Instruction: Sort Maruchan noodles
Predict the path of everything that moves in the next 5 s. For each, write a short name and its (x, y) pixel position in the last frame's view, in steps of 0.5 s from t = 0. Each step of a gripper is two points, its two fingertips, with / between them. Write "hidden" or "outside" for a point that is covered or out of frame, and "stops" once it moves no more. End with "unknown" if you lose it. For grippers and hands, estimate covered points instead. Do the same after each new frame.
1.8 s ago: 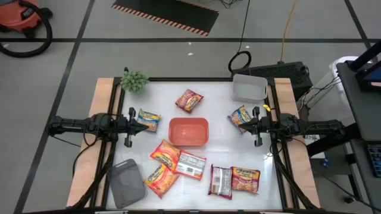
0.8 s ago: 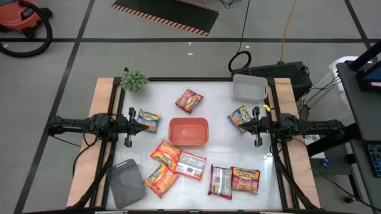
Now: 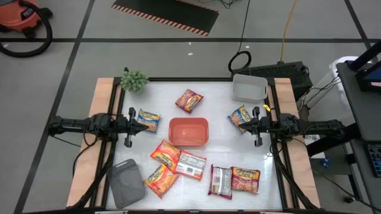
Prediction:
robot's left gripper: (149, 128)/(149, 128) (149, 128)/(149, 128) (149, 128)/(149, 128) (148, 124)/(148, 124) (140, 116)/(140, 117) (131, 106)/(131, 106) (136, 109)/(136, 109) (147, 113)/(147, 113) (155, 114)/(155, 115) (165, 110)/(165, 110) (171, 99)/(171, 99)
robot's right gripper: (237, 127)/(237, 127) (237, 127)/(237, 127) (237, 127)/(237, 127) (237, 127)/(237, 127) (237, 127)/(237, 127) (237, 127)/(237, 127) (238, 121)/(238, 121) (239, 111)/(239, 111) (230, 107)/(230, 107) (221, 113)/(221, 113) (215, 116)/(215, 116)

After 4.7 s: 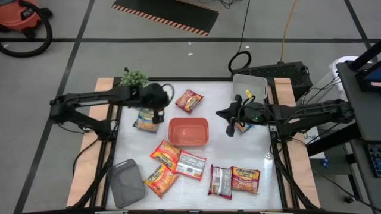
maroon Maruchan noodle packet: (189, 101) (189, 101) (189, 101) (189, 101) (190, 101) (193, 100) (192, 100) (194, 103) (195, 106) (195, 107) (198, 109)
robot's left gripper: (168, 104)/(168, 104) (173, 98)/(174, 98) (171, 99)/(171, 102) (174, 101)/(176, 107) (177, 100)/(178, 106) (180, 100)/(180, 101) (182, 96)/(182, 96) (187, 94)/(187, 94) (189, 93)/(189, 93) (190, 95)/(190, 95) (192, 96)/(192, 96)
robot's right gripper: (216, 113)/(216, 113) (216, 115)/(216, 115) (216, 105)/(216, 105) (217, 98)/(217, 98) (218, 101)/(218, 101) (218, 101)/(218, 101) (218, 101)/(218, 101) (214, 109)/(215, 107) (207, 117)/(210, 110) (205, 118)/(208, 109) (200, 114)/(203, 106)

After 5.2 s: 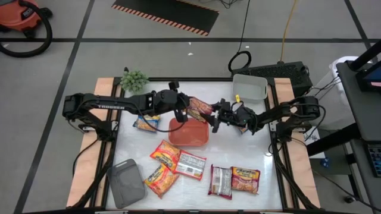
maroon Maruchan noodle packet: (199, 110) (199, 110) (201, 108) (209, 100) (222, 92) (231, 87) (239, 85) (241, 85) (243, 87) (245, 87) (248, 88)
robot's left gripper: (193, 98)/(193, 98) (193, 100)/(193, 100) (188, 99)/(190, 105) (182, 100)/(185, 108) (181, 104)/(184, 111) (182, 107)/(185, 115) stops
robot's right gripper: (200, 113)/(203, 106) (200, 111)/(202, 106) (201, 109)/(203, 104) (209, 101)/(212, 96) (222, 92)/(225, 88) (230, 88)/(233, 85) (237, 85)/(241, 82) (239, 87)/(244, 85) (241, 87)/(245, 85) (241, 88)/(246, 86) (244, 88)/(250, 86)

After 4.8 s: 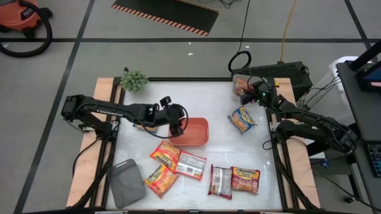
robot's left gripper: (182, 110)/(184, 118) (182, 110)/(185, 118) (182, 110)/(185, 118) (182, 111)/(184, 118) (182, 111)/(184, 118) (185, 111)/(187, 118) (185, 111)/(187, 119) (183, 111)/(185, 119) (168, 110)/(170, 118) (173, 108)/(176, 116) (173, 108)/(176, 116)
robot's right gripper: (243, 89)/(249, 87) (246, 87)/(254, 84) (250, 85)/(257, 83) (241, 84)/(247, 81) (245, 91)/(252, 89) (248, 97)/(252, 95) (251, 93)/(253, 92) (240, 93)/(242, 92) (230, 94)/(232, 93) (226, 107)/(227, 105) (218, 115)/(219, 113)

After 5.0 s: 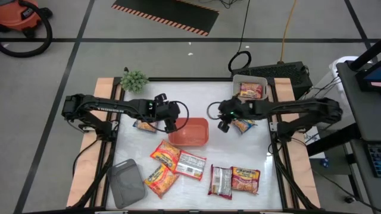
blue Maruchan noodle packet: (242, 119) (242, 119) (242, 120) (243, 120) (240, 119) (225, 115) (211, 111) (207, 107) (210, 103) (211, 99) (212, 98)
robot's left gripper: (173, 108)/(176, 116) (178, 106)/(180, 113) (178, 107)/(180, 114) (178, 108)/(180, 115) (178, 108)/(181, 115) (182, 106)/(185, 113) (189, 105)/(193, 113) (198, 112)/(200, 120) (201, 110)/(206, 122) (207, 110)/(214, 123) (203, 104)/(211, 117)
robot's right gripper: (218, 115)/(219, 113) (220, 118)/(224, 110) (227, 118)/(230, 110) (230, 115)/(231, 112) (226, 114)/(226, 113) (214, 105)/(214, 105) (209, 99)/(209, 99) stops

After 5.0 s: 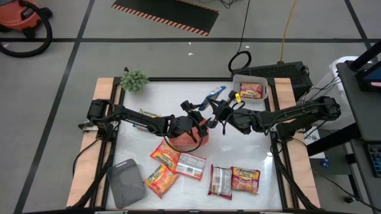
blue Maruchan noodle packet: (212, 98) (205, 102) (204, 105) (205, 106) (201, 111) (195, 118) (190, 126) (188, 130) stops
robot's left gripper: (203, 104)/(211, 117) (200, 101)/(209, 114) (201, 102)/(209, 114) (203, 105)/(207, 112) (200, 106)/(203, 111) (192, 114)/(193, 120) (188, 126)/(187, 132) (188, 132)/(187, 138) (187, 135)/(186, 140) (188, 125)/(188, 135) (187, 119)/(187, 128)
robot's right gripper: (208, 99)/(208, 99) (206, 101)/(206, 101) (203, 105)/(203, 105) (203, 105)/(203, 105) (204, 104)/(204, 104) (211, 103)/(213, 99) (213, 103)/(215, 99) stops

